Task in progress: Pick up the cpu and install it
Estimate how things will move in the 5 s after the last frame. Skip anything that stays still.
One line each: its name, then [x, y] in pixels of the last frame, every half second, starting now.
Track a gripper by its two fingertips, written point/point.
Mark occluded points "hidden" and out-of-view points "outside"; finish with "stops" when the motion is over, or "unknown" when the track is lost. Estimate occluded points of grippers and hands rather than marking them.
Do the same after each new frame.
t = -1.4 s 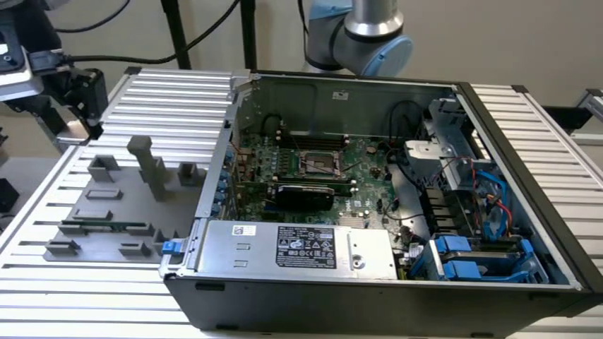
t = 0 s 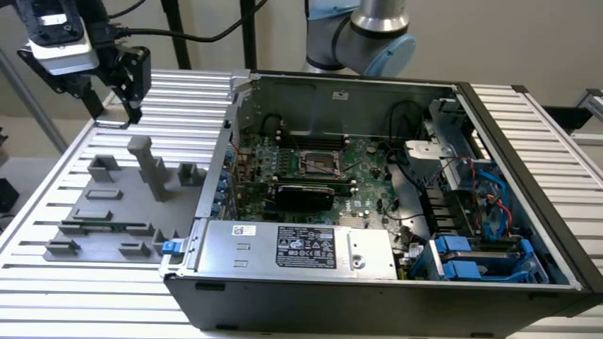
silver square CPU: [115, 117] [132, 114] [148, 112] [165, 109] [182, 106] [199, 106] [216, 105] [233, 105] [250, 105] [265, 106] [279, 106]
gripper: [138, 120]/[105, 117] [155, 116]/[122, 114] [171, 114]/[138, 112] [188, 112]/[155, 110] [205, 111]/[172, 108] [222, 110]/[189, 108] [238, 109]/[205, 107] [255, 108]/[222, 106] [271, 109]/[239, 107] [284, 110]/[253, 108] [296, 110]/[266, 108]

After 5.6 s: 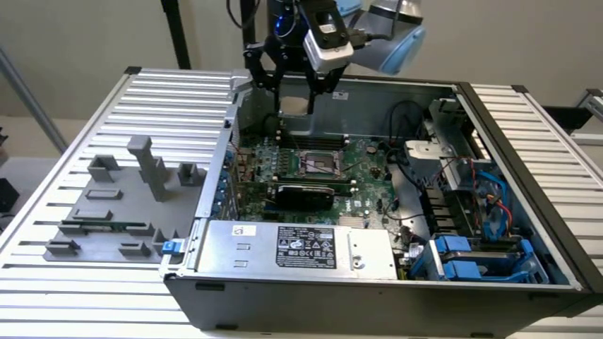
silver square CPU: [294, 106] [305, 106] [316, 107] [325, 107] [330, 109] stops
gripper: [310, 110]/[281, 108] [320, 110]/[293, 108] [330, 110]/[303, 108] [339, 110]/[313, 108] [344, 112]/[318, 111] stops

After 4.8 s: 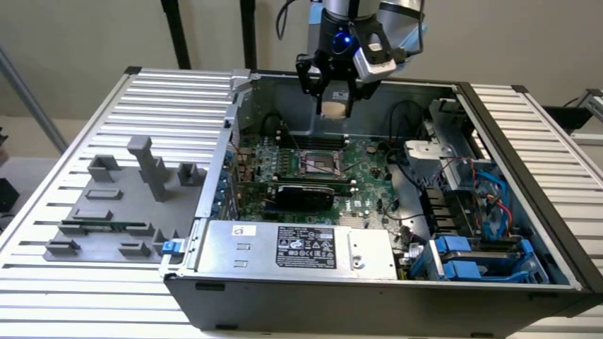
silver square CPU: [334, 110] [334, 111] [334, 112] [334, 113] [334, 115] [333, 116] [333, 118] [333, 119] stops
gripper: [346, 114]/[320, 111] [346, 115]/[321, 112] [346, 117]/[321, 112] [346, 119]/[322, 113] [346, 121]/[323, 113] [346, 123]/[323, 114] [346, 124]/[324, 114] [345, 126]/[325, 115] [344, 128]/[326, 116] stops

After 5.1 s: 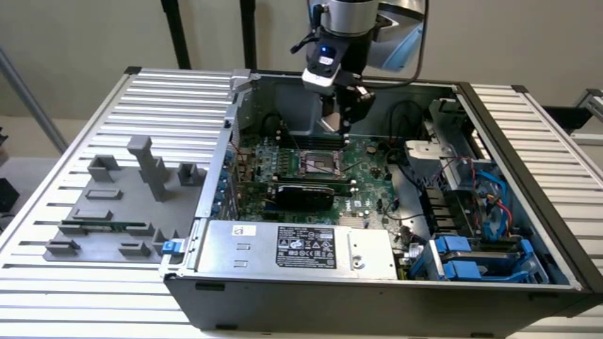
silver square CPU: [333, 123] [333, 125] [333, 126] [333, 127] [333, 128] [333, 129] [333, 130] [330, 132] [328, 135] [325, 138] [322, 141]
gripper: [343, 132]/[328, 118] [342, 133]/[329, 119] [341, 135]/[330, 120] [340, 136]/[331, 121] [339, 138]/[332, 122] [337, 139]/[333, 123] [336, 140]/[332, 124] [333, 142]/[329, 126] [330, 145]/[327, 129] [325, 148]/[322, 132] [321, 151]/[319, 135]

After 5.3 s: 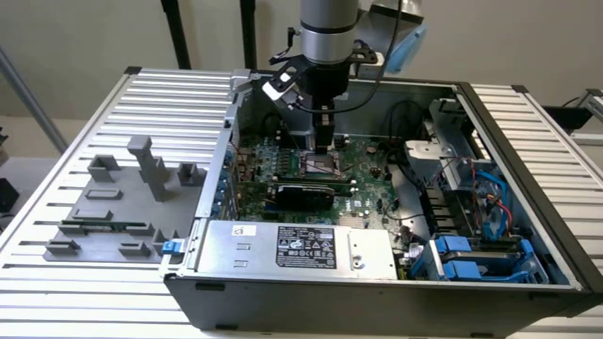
silver square CPU: [320, 143] [320, 145] [321, 148] [321, 150] [320, 152] [320, 154] [320, 156] [320, 159] stops
gripper: [321, 153]/[319, 137] [320, 154]/[319, 138] [321, 157]/[320, 141] [321, 159]/[319, 143] [320, 161]/[319, 145] [321, 162]/[320, 146] [321, 165]/[320, 149] [320, 168]/[319, 152] stops

